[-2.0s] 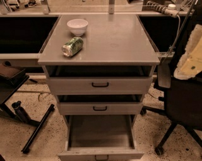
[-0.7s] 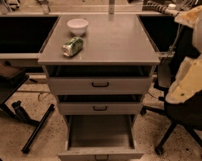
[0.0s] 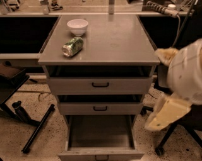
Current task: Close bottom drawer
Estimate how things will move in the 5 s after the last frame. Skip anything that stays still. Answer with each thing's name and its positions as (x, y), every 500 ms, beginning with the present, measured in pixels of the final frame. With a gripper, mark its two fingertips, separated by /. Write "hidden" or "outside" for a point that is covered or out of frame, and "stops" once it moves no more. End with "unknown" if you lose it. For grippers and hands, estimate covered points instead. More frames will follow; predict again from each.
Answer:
robot gripper with yellow fingers: (156, 52)/(148, 127) (149, 61)/(139, 134) (142, 76)/(131, 140) (136, 96)/(126, 148) (141, 109)/(132, 153) (142, 114)/(133, 156) (144, 125)/(135, 160) (143, 133)/(135, 160) (138, 137)/(134, 160) (140, 148)/(136, 160) (140, 157)/(137, 160)

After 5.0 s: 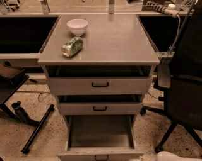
gray drawer with black handle: (101, 138) (101, 138) (101, 138) (101, 138) (101, 138) (101, 136) (100, 132) (100, 125) (100, 122) (100, 120) (100, 114)
robot gripper with yellow fingers: (140, 157)/(137, 160) outside (130, 160)/(129, 160) (130, 160)/(129, 160) (123, 159)/(124, 160) (114, 156)/(117, 160) (109, 152)/(112, 160) (104, 147)/(110, 160) (103, 145)/(109, 160) (104, 136)/(108, 158) (104, 125)/(107, 149)

